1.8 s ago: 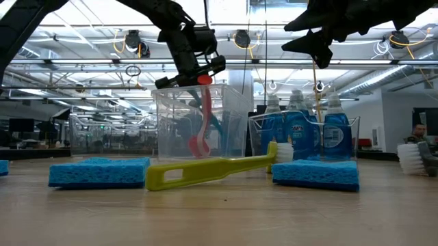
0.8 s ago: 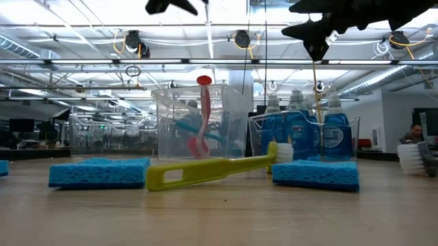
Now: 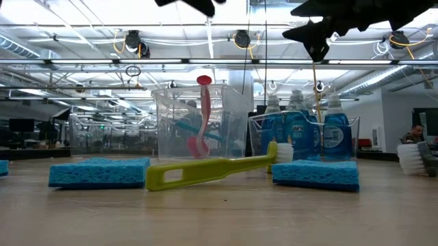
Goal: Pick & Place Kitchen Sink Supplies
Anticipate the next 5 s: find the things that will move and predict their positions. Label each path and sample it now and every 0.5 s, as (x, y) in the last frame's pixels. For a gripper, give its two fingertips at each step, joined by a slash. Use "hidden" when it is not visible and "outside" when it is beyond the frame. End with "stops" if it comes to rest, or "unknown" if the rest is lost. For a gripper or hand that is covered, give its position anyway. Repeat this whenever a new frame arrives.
yellow dish brush: (219, 167) (219, 167) (219, 167) (219, 167) (219, 167) (217, 166) (213, 153) (235, 108) hidden hidden hidden
robot's left gripper: (214, 16)/(221, 3) (219, 65)/(229, 55) (240, 87)/(257, 76) (235, 131)/(259, 121) (235, 153)/(260, 145) (218, 178)/(242, 176) (221, 179)/(224, 179) (262, 90)/(265, 88) outside outside outside
robot's right gripper: (294, 12)/(288, 31) (310, 11)/(301, 28) (342, 11)/(329, 30) (347, 32)/(334, 51) (347, 33)/(334, 53) (347, 35)/(334, 54) (347, 35)/(334, 54) (347, 36)/(334, 55) stops

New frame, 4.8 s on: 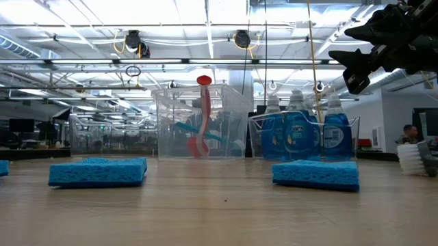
yellow dish brush: hidden hidden hidden (207, 64) (207, 87) (199, 99) (196, 115) (201, 128) stops
robot's left gripper: outside outside (209, 23)/(210, 22) (213, 67)/(214, 66) (213, 94)/(214, 94) (214, 97)/(215, 97) (210, 119)/(211, 118) (207, 122)/(211, 121) (204, 76)/(213, 69) (183, 7)/outside outside
robot's right gripper: (347, 39)/(334, 57) (347, 39)/(334, 57) (347, 39)/(334, 57) (347, 39)/(334, 57) (347, 39)/(334, 58) (347, 44)/(334, 62) (347, 45)/(334, 63) (347, 47)/(334, 64) (347, 45)/(334, 63) (347, 44)/(334, 63) (348, 23)/(334, 43)

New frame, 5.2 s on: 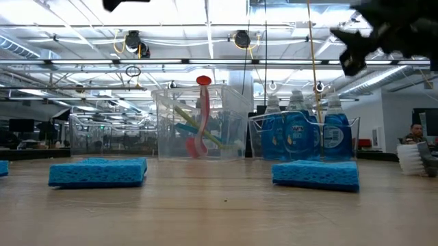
gray dish brush: (433, 161) (433, 161) (433, 161) (433, 161) (433, 161) (433, 161) (433, 161) (433, 161) (432, 160) (411, 127) (363, 52)
robot's left gripper: outside (121, 22)/outside (110, 42)/(104, 18) (109, 44)/(103, 23) stops
robot's right gripper: (350, 7)/(334, 27) outside/(336, 22) outside/(363, 22) outside outside outside (431, 137)/outside (418, 156)/outside (422, 167)/outside (427, 163)/(429, 164) (299, 40)/(300, 42)

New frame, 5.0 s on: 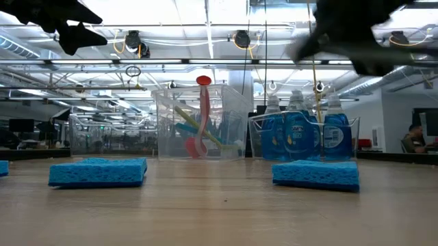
gray dish brush: (363, 52) hidden hidden (246, 11) (235, 27) (221, 48) (209, 67) (207, 69) (205, 71) (203, 82) (203, 85)
robot's left gripper: (109, 43)/(102, 24) (106, 39)/(94, 15) (106, 39)/(94, 16) (108, 41)/(97, 18) (110, 45)/(105, 26) stops
robot's right gripper: (306, 51)/(307, 53) outside outside outside (244, 5)/(244, 6) (220, 35)/(221, 37) (213, 63)/(214, 64) (208, 58)/(209, 59) (208, 52)/(209, 53) (203, 68)/(204, 70) (204, 67)/(205, 68)

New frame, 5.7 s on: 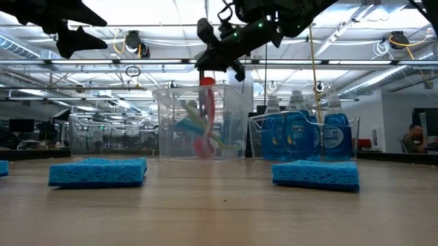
gray dish brush: (202, 90) (199, 103) (203, 114) (206, 123) (210, 129) (211, 133) stops
robot's left gripper: (110, 47)/(107, 26) (110, 47)/(107, 27) (110, 47)/(107, 27) (110, 47)/(107, 26) (110, 47)/(107, 27) (110, 47)/(107, 26) (110, 47)/(107, 26) (107, 42)/(98, 17) stops
robot's right gripper: (198, 66)/(199, 67) (197, 80)/(198, 81) (199, 85)/(201, 87) (198, 85)/(204, 91) (199, 85)/(206, 93) (195, 76)/(206, 90) outside/(189, 13) outside/(261, 4) outside/(366, 10) outside outside

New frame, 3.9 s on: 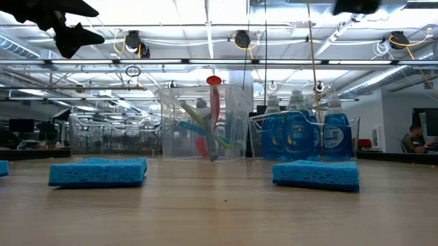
robot's right gripper: outside/(337, 10) outside outside outside outside outside (433, 104)/outside (419, 32)/(417, 57) (394, 22)/(385, 46) outside/(411, 25) outside/(432, 77)

